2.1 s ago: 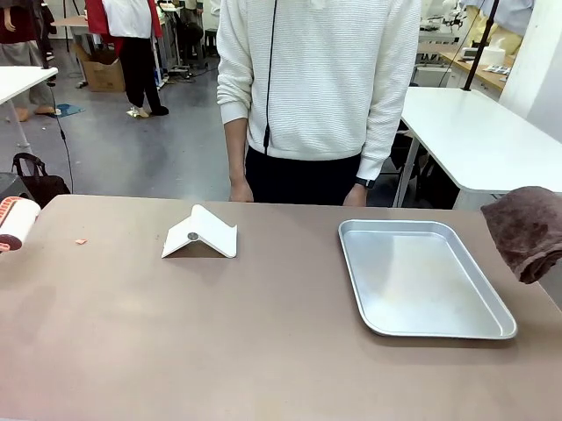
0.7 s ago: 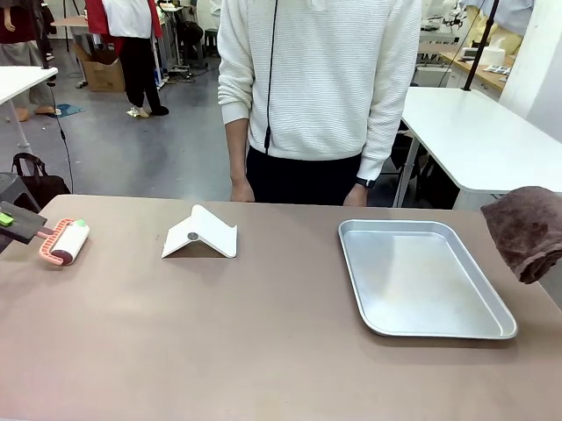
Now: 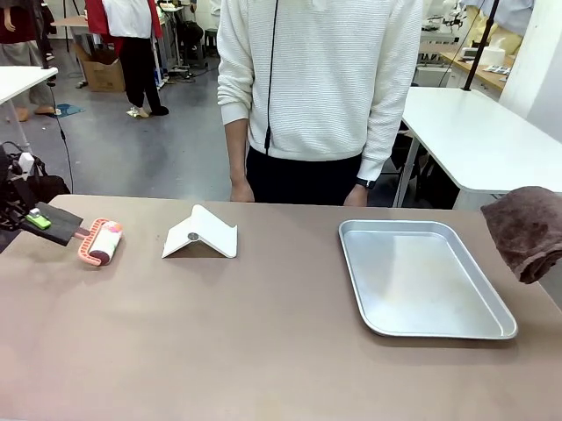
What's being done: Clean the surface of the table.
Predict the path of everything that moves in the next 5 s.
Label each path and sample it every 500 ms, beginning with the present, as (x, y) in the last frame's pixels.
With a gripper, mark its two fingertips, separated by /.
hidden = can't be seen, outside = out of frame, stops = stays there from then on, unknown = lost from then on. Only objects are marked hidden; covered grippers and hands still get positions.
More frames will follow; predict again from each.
lint roller with black handle: (77, 233) (73, 217) (16, 216) (3, 228) (5, 227) (7, 226) (32, 201) (141, 153) (195, 172) (192, 173) (196, 182)
folded brown cloth: (529, 232) (529, 232) (529, 232) (529, 232) (529, 232) (530, 230) (522, 208) (379, 202) (314, 235) (316, 239) (313, 246)
small orange paper scrap: (110, 225) (111, 208) (52, 201) (20, 210) (26, 210) (32, 209) (73, 188) (177, 144) (229, 167) (226, 169) (227, 178)
robot's left gripper: (49, 228)/(46, 234) (34, 207)/(36, 212) outside outside outside outside outside (97, 143)/(96, 151) (167, 161)/(163, 167) (164, 158)/(160, 164) (176, 176)/(171, 181)
robot's right gripper: outside outside outside outside outside outside (549, 195)/(551, 193) (396, 190)/(396, 188) (321, 226)/(321, 225) (320, 231)/(319, 230) (314, 238)/(313, 237)

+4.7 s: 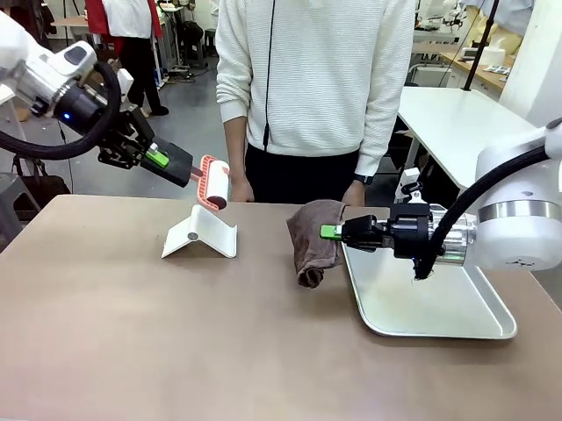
lint roller with black handle: (191, 174) (198, 187) (205, 200) (208, 209) (207, 215) (208, 220) (207, 223) stops
folded brown cloth: (317, 241) (310, 250) (303, 259) (301, 263) (301, 263) (301, 263) (301, 263) (305, 265) (309, 266) (314, 268) (314, 268)
small orange paper scrap: (225, 169) (228, 184) (232, 198) (234, 208) (234, 215) (234, 219) hidden hidden hidden hidden hidden
robot's left gripper: (167, 164)/(163, 170) (179, 181)/(174, 186) (189, 193)/(183, 199) (192, 195)/(186, 201) (194, 203)/(188, 208) (195, 207)/(189, 212) (202, 196)/(177, 216) (199, 195)/(176, 214) (180, 178)/(151, 204) (135, 169)/(108, 198) (91, 179)/(76, 213)
robot's right gripper: (321, 233)/(320, 232) (306, 238)/(306, 236) (302, 243)/(301, 242) (308, 251)/(307, 249) (308, 251)/(307, 249) (307, 250)/(306, 248) (312, 257)/(304, 241) (317, 263)/(304, 243) (332, 257)/(309, 242) (368, 250)/(340, 233) (378, 242)/(370, 213)

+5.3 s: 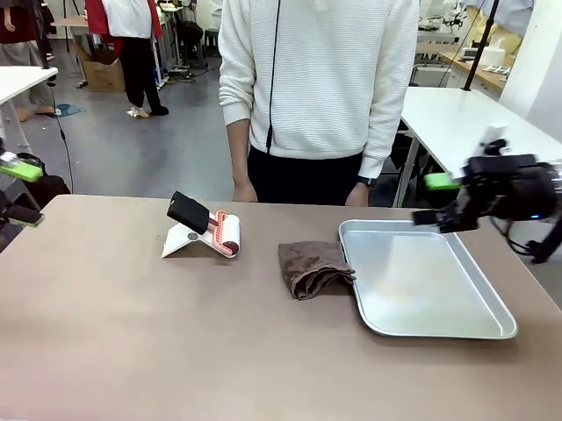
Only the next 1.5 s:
robot's left gripper: (38, 179)/(44, 221) (2, 157)/(31, 201) (10, 157)/(36, 201) (8, 156)/(34, 200)
robot's right gripper: (412, 218)/(427, 181) (494, 208)/(528, 169) (497, 213)/(531, 175) (496, 213)/(530, 175)

